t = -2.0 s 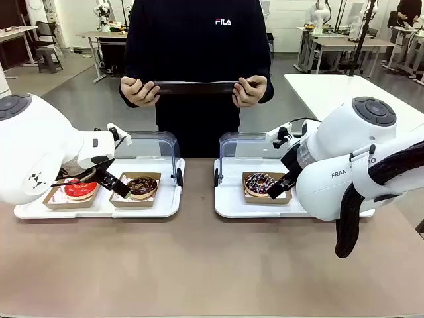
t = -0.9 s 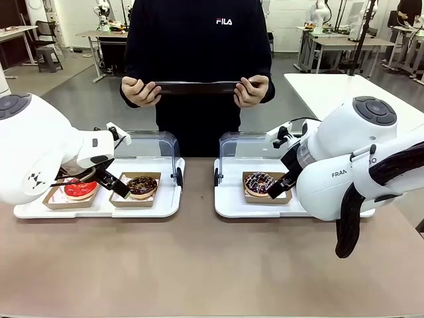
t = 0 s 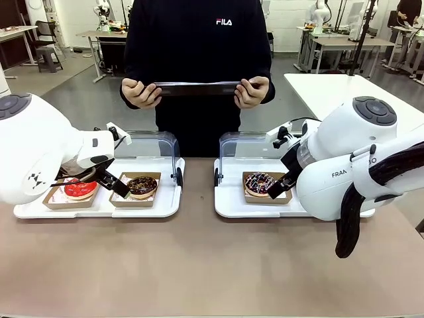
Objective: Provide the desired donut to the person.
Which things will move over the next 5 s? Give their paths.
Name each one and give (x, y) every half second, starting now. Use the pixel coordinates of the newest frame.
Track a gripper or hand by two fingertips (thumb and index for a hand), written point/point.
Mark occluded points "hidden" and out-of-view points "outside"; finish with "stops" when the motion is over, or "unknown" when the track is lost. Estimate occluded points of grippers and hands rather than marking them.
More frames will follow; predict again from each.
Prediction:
dark serving tray: (197, 89) (197, 87) (197, 87) (195, 87) (194, 87) (195, 87) (195, 87) (194, 87) (195, 88) (205, 89) (212, 91)
hand on the left: (137, 83)/(155, 85) (136, 81)/(154, 84) (137, 81)/(155, 83) (136, 81)/(153, 83) (135, 81)/(152, 83) (135, 81)/(152, 83) (135, 81)/(153, 84) (133, 81)/(148, 83) (131, 87)/(134, 91) (144, 120)/(136, 132) (146, 121)/(136, 131)
hand on the right: (249, 81)/(242, 80) (248, 79)/(240, 79) (248, 79)/(240, 79) (246, 79)/(239, 79) (245, 79)/(238, 79) (245, 79)/(238, 78) (246, 79)/(239, 78) (244, 79)/(236, 82) (244, 80)/(231, 96) (258, 82)/(252, 98) (264, 86)/(260, 102)
robot's left gripper: (128, 196)/(106, 182) (111, 186)/(91, 172) (61, 176)/(52, 162) (13, 163)/(9, 150) outside outside stops
robot's right gripper: (293, 181)/(271, 196) (316, 158)/(295, 175) (358, 146)/(348, 165) (395, 127)/(388, 147) (396, 123)/(392, 145) (397, 118)/(393, 142) stops

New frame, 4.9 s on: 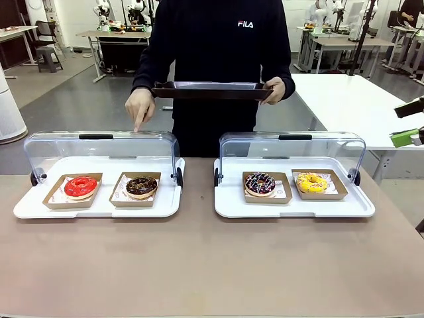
chocolate donut with yellow sprinkles in cardboard box: (136, 189) (136, 189) (136, 189) (136, 189) (136, 189) (136, 189) (136, 189) (136, 189) (136, 189) (134, 186) (134, 180)
hand on the right: (264, 85)/(260, 101) (260, 86)/(257, 103) (258, 84)/(255, 102) (258, 83)/(255, 101) (262, 82)/(260, 100) (266, 84)/(265, 101) (268, 84)/(269, 101) (268, 85)/(269, 102) (268, 85)/(267, 103) stops
robot's left gripper: outside outside outside (57, 186)/(61, 161) (94, 215)/(101, 188) (108, 212)/(114, 186) (114, 206)/(118, 181) (116, 207)/(119, 191) (116, 208)/(119, 195) (119, 205)/(119, 204) (118, 197)/(118, 197)

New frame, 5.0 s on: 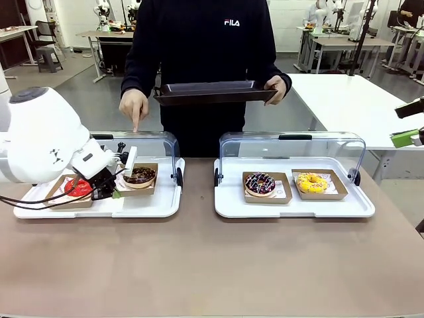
dark serving tray: (214, 93) (213, 91) (211, 92) (210, 93) (209, 96) (207, 99) (206, 104) (203, 111) (201, 119) (199, 124) (199, 124)
chocolate donut with yellow sprinkles in cardboard box: (134, 180) (126, 172) (83, 153) (75, 155) (76, 155) (76, 154) (77, 154) (77, 154) (77, 154) (92, 139) (122, 118)
hand on the left: (142, 119)/(135, 131) (142, 119)/(135, 131) (142, 120)/(135, 131) (142, 120)/(135, 131) (145, 110)/(140, 122) (147, 101)/(145, 113) (148, 95)/(148, 108) (141, 101)/(143, 116) (134, 108)/(139, 124) (129, 111)/(136, 129) (130, 111)/(136, 129)
hand on the right: (265, 87)/(265, 104) (264, 84)/(264, 101) (263, 85)/(262, 103) (262, 86)/(260, 103) (263, 89)/(262, 104) (264, 91)/(265, 104) (264, 95)/(267, 106) (265, 103)/(267, 115) (266, 111)/(268, 123) (266, 116)/(269, 128) (266, 115)/(269, 128)
robot's left gripper: (118, 197)/(118, 197) (106, 190)/(106, 190) (55, 177)/(55, 176) (45, 179)/(46, 179) (47, 178)/(47, 177) (47, 178)/(47, 177) (47, 178)/(47, 177) (47, 178)/(47, 177) (47, 178)/(47, 177) (51, 171)/(52, 171) (120, 119)/(121, 119)

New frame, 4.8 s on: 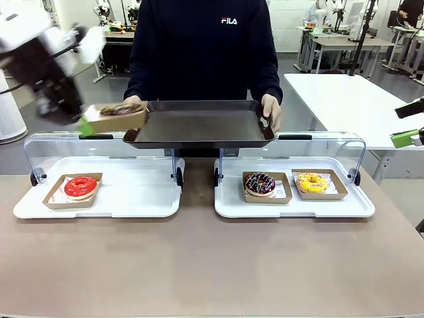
dark serving tray: (199, 124) (199, 124) (199, 124) (199, 124) (199, 123) (199, 123) (198, 116) (195, 106) (193, 105) stops
chocolate donut with yellow sprinkles in cardboard box: (115, 117) (134, 118) (152, 119) (168, 120) (167, 120) (167, 119) (166, 112) (166, 103) (166, 101) stops
hand on the left: (130, 111)/(136, 129) (130, 111)/(136, 129) (129, 112)/(136, 129) (129, 112)/(136, 128) (129, 112)/(135, 128) (129, 111)/(135, 128) (131, 106)/(136, 121) (134, 98)/(138, 112) (135, 96)/(139, 107) (136, 97)/(139, 104) (138, 98)/(139, 105)
hand on the right: (266, 115)/(269, 128) (266, 115)/(269, 128) (266, 115)/(269, 128) (266, 115)/(269, 128) (265, 114)/(269, 127) (265, 113)/(268, 126) (259, 106)/(263, 119) (252, 97)/(255, 111) (248, 98)/(252, 111) (244, 100)/(252, 110) (241, 104)/(251, 112)
robot's left gripper: (88, 135)/(88, 135) (146, 115)/(147, 114) (149, 122)/(149, 121) (149, 129)/(155, 116) (146, 127)/(153, 113) (142, 128)/(151, 115) (142, 129)/(151, 116) (142, 128)/(151, 115) (134, 136)/(143, 122) (79, 183)/(90, 161) (33, 185)/(44, 160)

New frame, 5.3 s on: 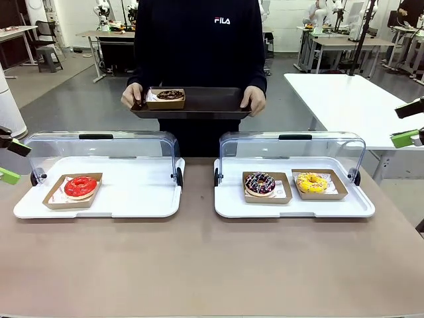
dark serving tray: (191, 103) (191, 103) (191, 103) (190, 103) (185, 102) (172, 103) (166, 103) (171, 103) (181, 103) (183, 103) (185, 103)
chocolate donut with yellow sprinkles in cardboard box: (166, 99) (165, 99) (165, 99) (164, 99) (160, 99) (149, 99) (142, 99) (147, 99) (157, 99) (159, 98) (161, 98)
hand on the left: (138, 98)/(139, 105) (139, 99)/(138, 106) (139, 100)/(137, 107) (139, 101)/(137, 107) (135, 99)/(133, 105) (124, 97)/(123, 105) (118, 98)/(117, 105) (123, 98)/(122, 105) (132, 97)/(131, 105) (133, 96)/(132, 104) (135, 95)/(134, 104)
hand on the right: (242, 106)/(251, 113) (242, 106)/(251, 114) (242, 107)/(250, 114) (241, 105)/(250, 113) (245, 107)/(254, 117) (262, 119)/(271, 133) (261, 117)/(271, 133) (261, 116)/(270, 133) (261, 117)/(270, 133) (258, 119)/(271, 133) (258, 120)/(271, 133)
robot's left gripper: (20, 182)/(31, 156) (5, 170)/(13, 145) (5, 155)/(8, 130) stops
robot's right gripper: (397, 115)/(393, 141) (397, 115)/(393, 141) (397, 115)/(393, 141) (397, 115)/(393, 141) (397, 115)/(393, 141) (397, 115)/(393, 141) (397, 115)/(393, 141) (397, 115)/(393, 141) (392, 116)/(389, 142) (310, 156)/(312, 179) (301, 175)/(306, 200)

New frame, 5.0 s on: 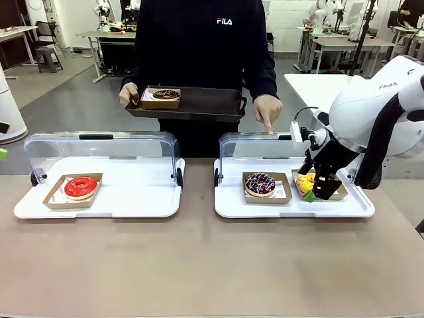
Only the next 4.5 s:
chocolate donut with pink and white sprinkles in cardboard box: (266, 187) (266, 187) (266, 187) (266, 187) (266, 187) (265, 187) (264, 187) (262, 179) (255, 161) (264, 151)
hand on the right: (258, 120)/(271, 133) (260, 119)/(270, 133) (260, 114)/(268, 133) (258, 113)/(265, 132) (257, 112)/(263, 131) (256, 112)/(262, 131) (257, 112)/(264, 131) (254, 110)/(260, 128) (238, 101)/(240, 115) (241, 101)/(242, 115)
robot's right gripper: (301, 175)/(306, 200) (293, 177)/(298, 201) (282, 184)/(285, 208) (281, 191)/(284, 206) (280, 195)/(282, 206) (281, 202)/(281, 202) (283, 198)/(284, 199) (284, 194)/(284, 195) (290, 174)/(290, 175) (301, 164)/(302, 165)

